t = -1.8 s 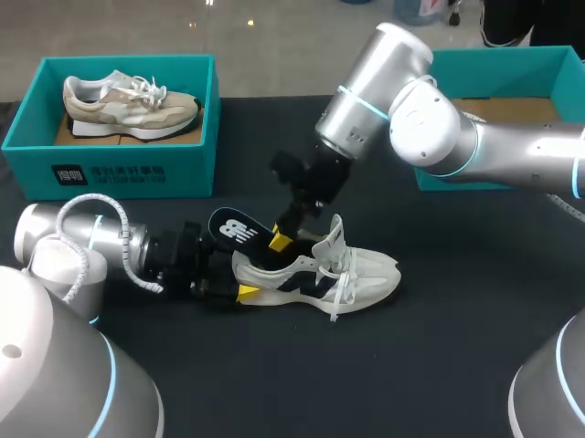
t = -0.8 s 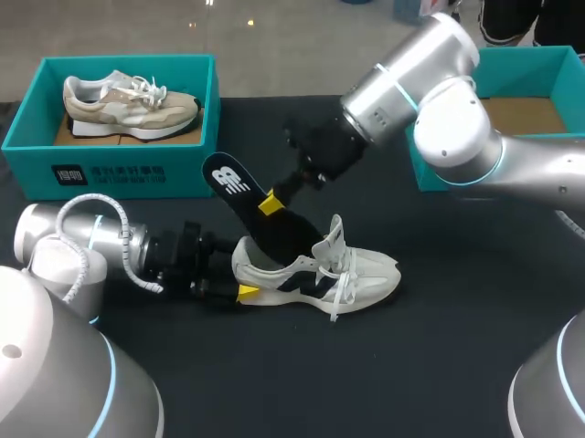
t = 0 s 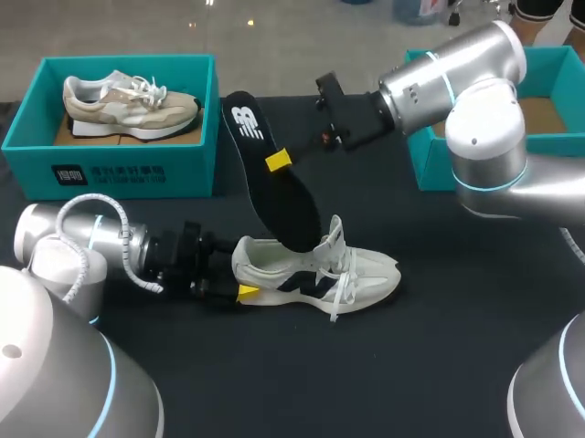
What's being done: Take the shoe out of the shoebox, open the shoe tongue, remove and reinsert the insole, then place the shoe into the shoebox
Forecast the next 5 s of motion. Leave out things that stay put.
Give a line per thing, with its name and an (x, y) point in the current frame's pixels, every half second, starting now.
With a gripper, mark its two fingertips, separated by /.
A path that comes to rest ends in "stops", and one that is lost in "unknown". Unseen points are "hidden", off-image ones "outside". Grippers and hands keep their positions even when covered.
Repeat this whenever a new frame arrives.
black and blue insole: (274, 176) (279, 160) (280, 161) (303, 142) (336, 144) (353, 146) (375, 144) (403, 137) (419, 146) stops
right gripper: (268, 165)/(270, 167) (271, 148)/(273, 150) (272, 148)/(274, 150) (296, 130)/(298, 131) (331, 132)/(333, 133) (348, 134)/(350, 136) (371, 133)/(373, 135) (400, 124)/(402, 126) (418, 135)/(419, 137) stops

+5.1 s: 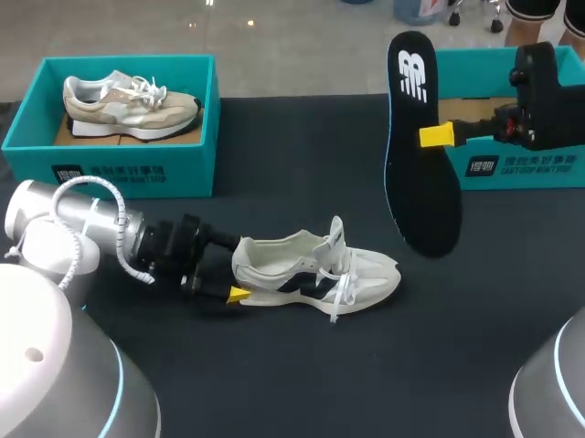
left gripper: (251, 293)/(257, 250) (244, 287)/(250, 245) (237, 281)/(243, 241) (239, 277)/(246, 236) (242, 272)/(249, 231) (243, 270)/(252, 229) (243, 272)/(253, 230) (243, 273)/(254, 231) (243, 273)/(254, 231) (258, 256)/(267, 218) (284, 255)/(289, 219)

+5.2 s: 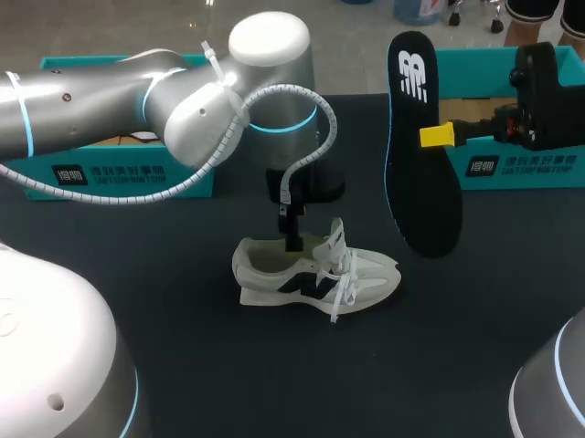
white sneaker with black side patch: (315, 273) (315, 273) (315, 272) (315, 272) (311, 268) (301, 259) (294, 252) (287, 255) (297, 262) (300, 267) (301, 268)
left gripper: (294, 255)/(298, 220) (303, 255)/(305, 230) (301, 255)/(303, 243) (300, 255)/(302, 246) (295, 248)/(298, 241) (291, 233)/(295, 228) (295, 221)/(302, 219) (298, 227)/(304, 229) (305, 235)/(311, 237) (305, 239)/(325, 248) (300, 230)/(331, 229)

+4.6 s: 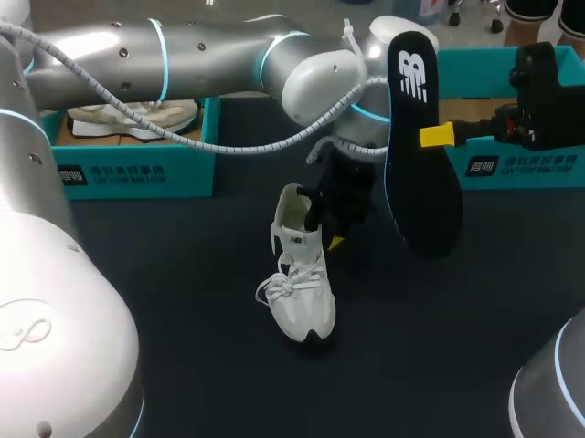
black and blue insole: (421, 149) (421, 149) (421, 149) (423, 142) (429, 106) (427, 93) (408, 117) (369, 118) (337, 121) (341, 122) (343, 119)
left gripper: (305, 240)/(329, 250) (299, 227)/(331, 224) (293, 215)/(334, 198) (289, 201)/(335, 172) (293, 184)/(333, 146) (295, 165)/(324, 121) (303, 162)/(320, 116) (316, 158)/(331, 112) (326, 152)/(338, 109) (334, 135)/(335, 129) (335, 137)/(336, 131)
right gripper: (420, 138)/(421, 141) (420, 138)/(421, 141) (420, 138)/(421, 141) (422, 130)/(423, 133) (431, 89)/(432, 94) (428, 75)/(429, 79) (408, 99)/(409, 103) (368, 100)/(369, 104) (336, 103)/(337, 108) (340, 103)/(341, 108) (339, 93)/(342, 115)

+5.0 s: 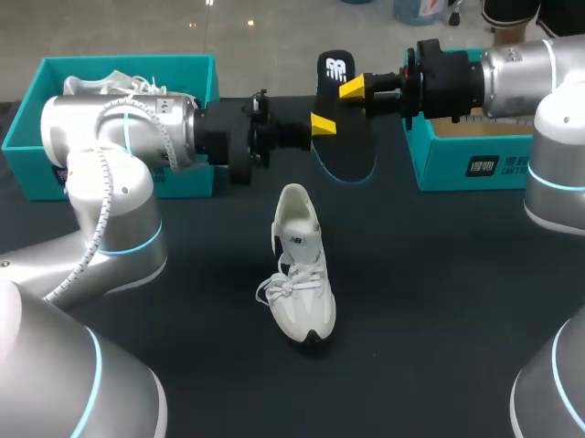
black and blue insole: (343, 119) (331, 121) (323, 123) (323, 131) (320, 124) (320, 122) (320, 124) (318, 135) (320, 147) (321, 153) (321, 157)
left gripper: (335, 137)/(336, 131) (323, 137)/(324, 131) (316, 137)/(317, 131) (316, 140)/(317, 134) (312, 130)/(310, 121) (313, 124)/(311, 117) (314, 120)/(312, 117) (311, 122)/(310, 122) (312, 123)/(311, 126) (312, 125)/(311, 129) (313, 128)/(312, 132)
right gripper: (339, 93)/(342, 115) (380, 97)/(380, 133) (406, 101)/(404, 145) (407, 101)/(405, 146) (407, 101)/(405, 146) (407, 101)/(405, 146) (407, 101)/(405, 146) (407, 101)/(405, 146) (407, 101)/(405, 146) (397, 92)/(408, 133) (385, 80)/(413, 116)

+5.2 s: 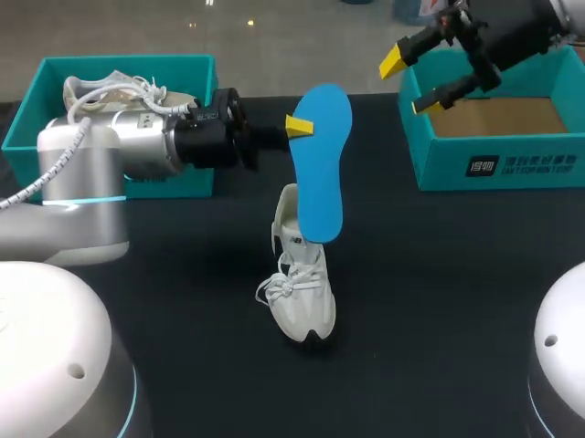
right gripper: (381, 76)/(414, 110) (361, 77)/(411, 99) (349, 82)/(405, 97) (336, 87)/(399, 94) (328, 89)/(396, 91) (330, 87)/(400, 86) (299, 105)/(369, 99) (286, 109)/(356, 103) (288, 93)/(357, 95) (307, 83)/(370, 97) (326, 81)/(381, 105)

